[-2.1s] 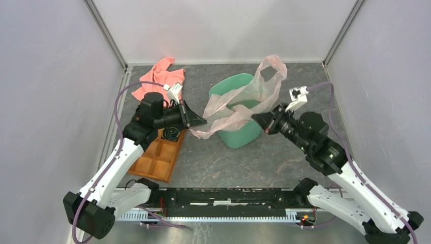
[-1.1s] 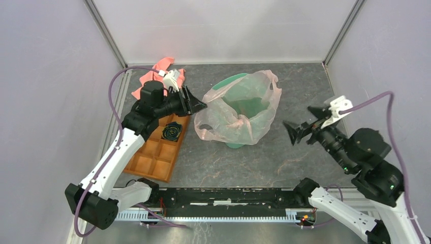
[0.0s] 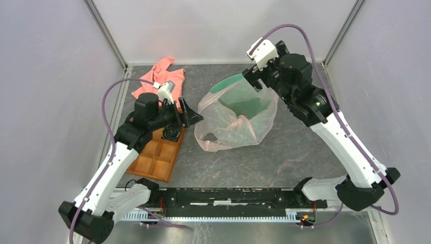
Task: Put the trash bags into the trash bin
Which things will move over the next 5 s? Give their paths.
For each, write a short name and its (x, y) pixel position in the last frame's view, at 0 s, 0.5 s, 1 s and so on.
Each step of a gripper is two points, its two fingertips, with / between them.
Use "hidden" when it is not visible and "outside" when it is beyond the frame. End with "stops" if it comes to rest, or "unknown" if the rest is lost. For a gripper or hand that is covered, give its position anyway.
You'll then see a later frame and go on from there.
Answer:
translucent pink trash bag: (238, 113) (238, 111) (238, 110) (237, 102) (237, 99) (238, 100) (239, 100) (241, 96) (241, 96) (240, 98) (238, 98)
robot's left gripper: (191, 119)/(202, 117) (196, 126)/(203, 124) (202, 112)/(204, 112) (204, 101)/(204, 101) (204, 97)/(204, 97) (202, 94)/(202, 94) (195, 108)/(205, 104) (179, 117)/(192, 112) (183, 104)/(195, 97) (198, 93)/(206, 88) (211, 100)/(220, 95)
robot's right gripper: (253, 71)/(274, 54) (257, 55)/(278, 38) (253, 70)/(268, 55) (262, 64)/(263, 64) (259, 72)/(260, 72) (260, 72)/(260, 71) (261, 83)/(270, 81) (272, 77)/(292, 73) (276, 71)/(297, 67) (258, 93)/(269, 84) (245, 126)/(249, 117)

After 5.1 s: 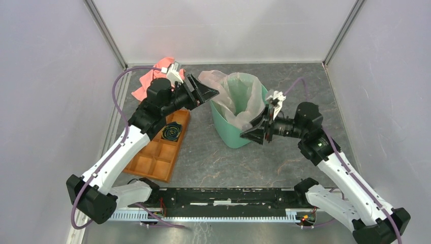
translucent pink trash bag: (238, 98) (230, 100) (230, 103) (230, 106) (231, 106) (242, 102) stops
robot's left gripper: (209, 98)/(218, 92) (212, 102)/(212, 102) (207, 113)/(207, 113) (207, 116)/(207, 116) (208, 116)/(208, 116) (211, 116)/(211, 116) (214, 116)/(214, 116) (183, 101)/(193, 93) (215, 87)/(217, 77) (228, 85)/(228, 85) (225, 97)/(225, 97)
robot's right gripper: (240, 134)/(242, 127) (234, 155)/(236, 145) (244, 138)/(256, 123) (251, 112)/(264, 105) (257, 109)/(257, 109) (289, 101)/(289, 101) (272, 117)/(272, 117) stops

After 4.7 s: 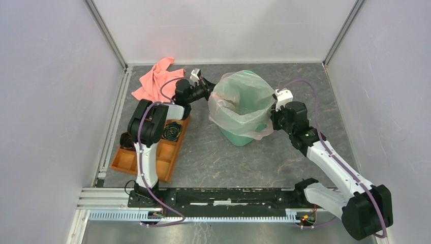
translucent pink trash bag: (242, 104) (242, 106) (242, 107) (241, 108) (241, 109) (239, 108) (239, 107) (239, 105) (241, 104) (242, 103) (256, 94)
green trash bin: (243, 108) (243, 108) (243, 108) (243, 108) (242, 109) (241, 108) (241, 106) (241, 105) (242, 106) (242, 105) (258, 95)
robot's left gripper: (228, 88)/(228, 88) (223, 103)/(223, 103) (205, 107)/(213, 102) (182, 117)/(196, 112) (197, 131)/(208, 128) (198, 132)/(210, 130) (197, 133)/(209, 130) (195, 134)/(207, 131) (186, 135)/(199, 133) (137, 134)/(150, 130) (134, 136)/(149, 129)
robot's right gripper: (271, 116)/(271, 116) (270, 121)/(271, 121) (280, 114)/(296, 112) (242, 87)/(254, 78) (224, 117)/(231, 110) (242, 106)/(254, 97) (236, 122)/(248, 112) (235, 112)/(249, 101) (229, 106)/(245, 90) (204, 153)/(214, 135) (219, 131)/(232, 118)

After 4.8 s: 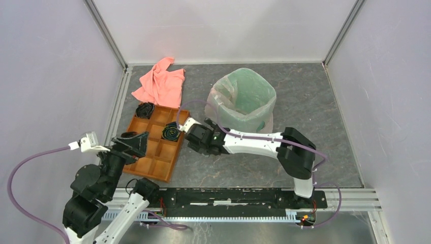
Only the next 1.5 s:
translucent pink trash bag: (242, 103) (279, 79) (298, 66) (298, 66)
green trash bin: (242, 105) (281, 80) (300, 69) (300, 69)
robot's left gripper: (133, 137)/(147, 130) (136, 134)/(151, 127) (146, 129)/(162, 123) (133, 107)/(151, 103)
robot's right gripper: (208, 146)/(219, 130) (246, 116)/(261, 107) (250, 108)/(265, 100) (257, 99)/(278, 85)

